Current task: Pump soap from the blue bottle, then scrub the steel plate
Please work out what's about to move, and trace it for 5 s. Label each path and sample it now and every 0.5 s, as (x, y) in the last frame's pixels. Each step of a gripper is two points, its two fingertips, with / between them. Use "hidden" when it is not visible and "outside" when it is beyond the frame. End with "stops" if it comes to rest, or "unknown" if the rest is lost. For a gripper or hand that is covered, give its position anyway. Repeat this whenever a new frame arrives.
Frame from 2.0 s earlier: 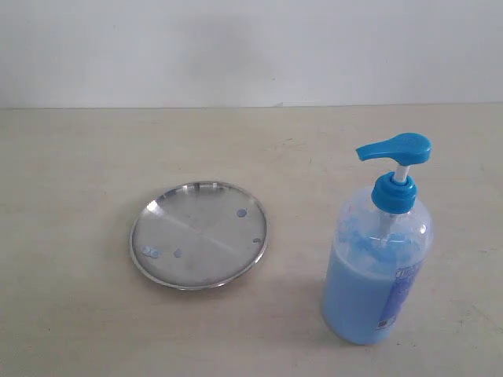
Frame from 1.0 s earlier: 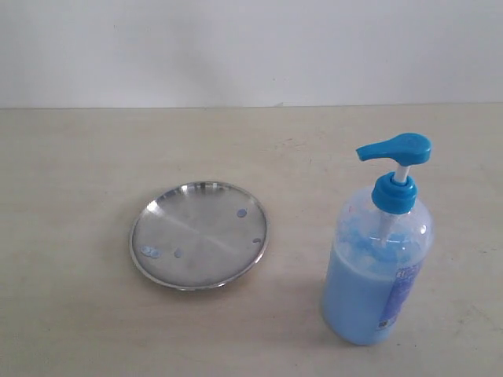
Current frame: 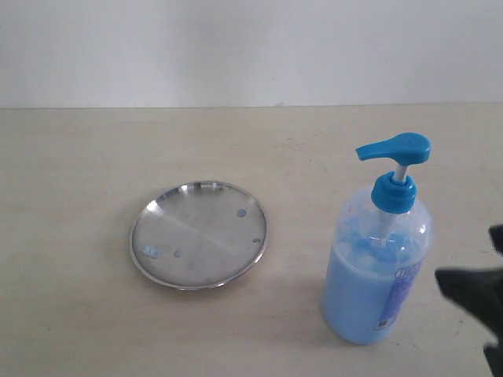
blue soap pump bottle: (377, 254) (373, 254) (369, 253) (333, 246) (307, 240) (293, 232) (309, 215) (320, 201) (317, 192) (316, 187) (312, 183)
right gripper: (438, 276)/(491, 231) (392, 300)/(447, 256) (346, 323)/(402, 281) (311, 323)/(368, 279) (278, 309)/(340, 268) (259, 265)/(322, 242) (273, 244)/(339, 226) (282, 227)/(350, 213) (282, 218)/(350, 204) (281, 212)/(350, 199) (278, 209)/(346, 193)

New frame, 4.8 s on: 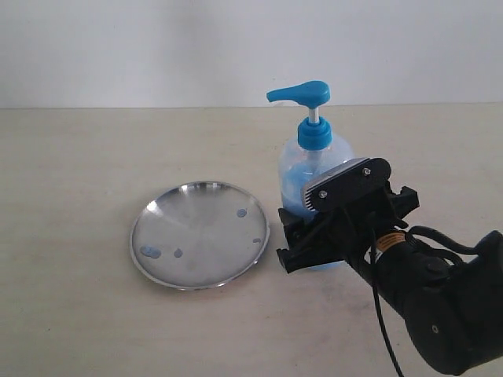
blue soap pump bottle: (316, 187) (305, 177) (296, 169) (300, 169) (295, 169) (291, 170) stops
left gripper: outside outside outside outside outside (192, 63)/(194, 54) (234, 51)/(236, 42) (270, 36)/(273, 26) (274, 40)/(277, 29) (267, 64)/(270, 56) (266, 68)/(269, 59)
right gripper: (281, 212)/(350, 198) (273, 203)/(340, 187) (267, 196)/(332, 177) (268, 192)/(335, 177) (263, 193)/(331, 175) (260, 195)/(328, 175) stops

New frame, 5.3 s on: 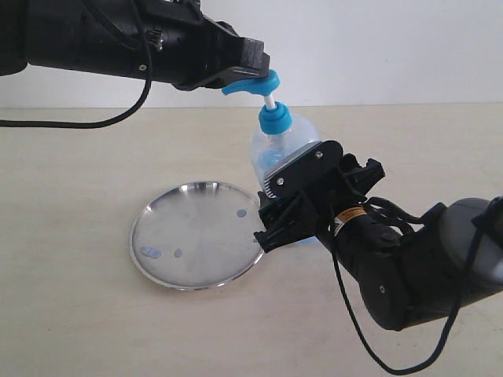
blue soap pump bottle: (290, 170) (291, 169) (292, 169) (293, 168) (317, 168) stops
left gripper: (265, 70)/(268, 61) (257, 49)/(259, 41) (249, 27)/(251, 21) (240, 6)/(242, 1) outside outside outside outside outside outside outside
right gripper: (260, 196)/(328, 174) (261, 195)/(329, 174) (261, 193)/(329, 175) (262, 192)/(330, 175) (277, 183)/(348, 184) (277, 172)/(350, 170) (287, 108)/(356, 104) (324, 64)/(351, 47) outside (466, 242)/(478, 218) (443, 291)/(456, 273)

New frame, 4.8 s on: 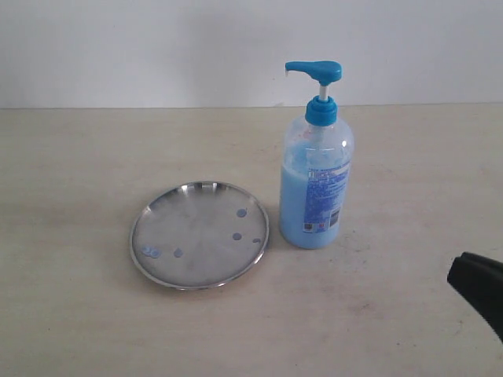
left gripper: outside outside outside (186, 164)/(187, 156) (123, 124)/(122, 117) (60, 84)/(58, 79) (66, 59)/(57, 51) (132, 151)/(133, 145) (163, 189)/(168, 185) (162, 169)/(167, 164) (188, 191)/(193, 186)
right gripper: (450, 275)/(464, 256) (433, 316)/(445, 299) (479, 274)/(494, 260) (488, 270)/(499, 254) (488, 271)/(499, 255) (487, 271)/(499, 256) (487, 272)/(499, 256) (487, 272)/(499, 256) (487, 272)/(499, 256) (489, 270)/(500, 255) (493, 267)/(501, 253)

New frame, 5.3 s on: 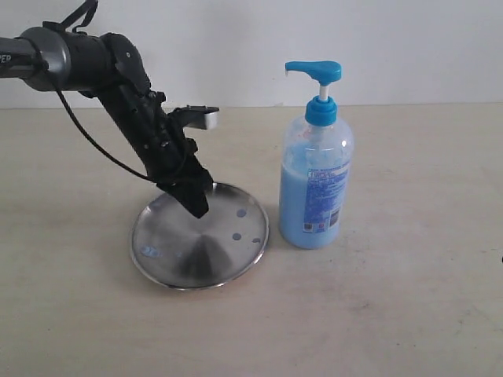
left gripper: (199, 217)/(205, 211) (185, 208)/(191, 202) (185, 202)/(191, 196) (174, 134)/(179, 126) (167, 65)/(171, 56) outside outside outside outside outside outside

